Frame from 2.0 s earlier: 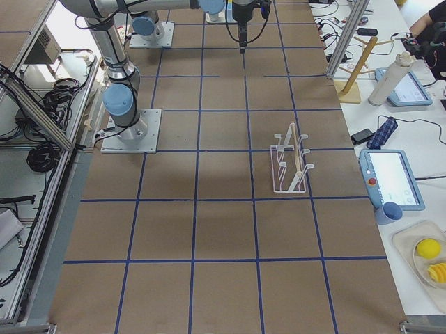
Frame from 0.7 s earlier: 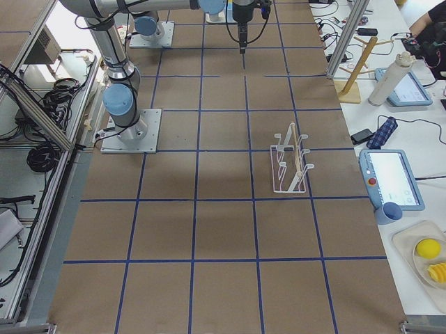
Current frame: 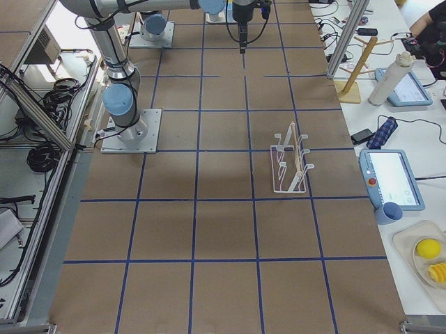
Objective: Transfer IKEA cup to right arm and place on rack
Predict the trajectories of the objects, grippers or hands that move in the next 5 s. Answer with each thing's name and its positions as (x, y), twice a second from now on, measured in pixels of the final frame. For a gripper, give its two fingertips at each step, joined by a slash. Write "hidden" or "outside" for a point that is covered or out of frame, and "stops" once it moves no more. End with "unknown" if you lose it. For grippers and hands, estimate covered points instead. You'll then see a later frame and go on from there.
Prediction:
robot's left gripper: outside outside outside/(228, 1) (235, 0)/(230, 5) (235, 4)/(231, 8) (234, 7)/(231, 10) (234, 6)/(234, 6) outside (232, 0)/(232, 0) stops
robot's right gripper: (242, 40)/(243, 53) (242, 39)/(242, 53) (242, 40)/(243, 53) (242, 40)/(243, 53) (242, 40)/(243, 53) (242, 39)/(243, 53) (242, 40)/(243, 53) (243, 43)/(244, 57) (246, 56)/(246, 71) (242, 78)/(243, 96) (236, 99)/(233, 121)

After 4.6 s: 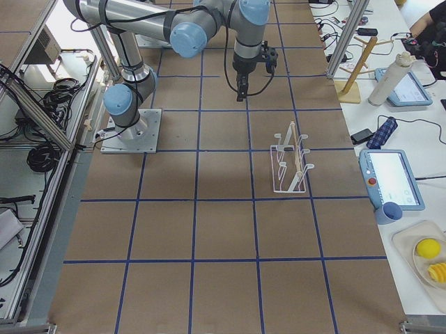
robot's right gripper: (239, 82)/(240, 101) (236, 103)/(232, 126) (239, 91)/(230, 113) (248, 54)/(237, 75) (247, 16)/(237, 38) outside/(242, 18) outside/(242, 13) outside/(235, 13) outside/(232, 12) outside/(229, 11) outside/(229, 9)

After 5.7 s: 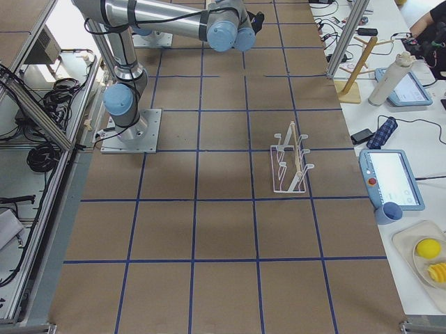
light blue cup: hidden hidden hidden hidden (254, 95) (268, 116) (277, 129) (278, 133) (277, 137) (277, 141) (275, 143)
robot's left gripper: (230, 4)/(231, 3) (226, 7)/outside (227, 9)/outside (229, 13)/(237, 9) outside/(233, 0) outside outside stops
robot's right gripper: outside/(230, 7) outside/(231, 10) (234, 13)/(230, 29) (235, 47)/(235, 63) (254, 85)/(257, 98) (270, 110)/(275, 120) (275, 123)/(280, 133) (275, 125)/(280, 136) (277, 126)/(283, 140) (277, 111)/(283, 126) (264, 72)/(268, 86)

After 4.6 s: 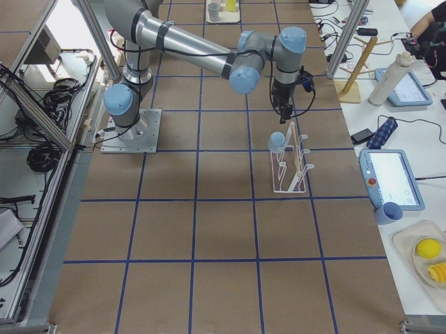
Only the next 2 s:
robot's right gripper: (275, 103)/(281, 119) (261, 64)/(264, 79) (245, 38)/(246, 51) (240, 31)/(240, 44) (237, 32)/(237, 45)

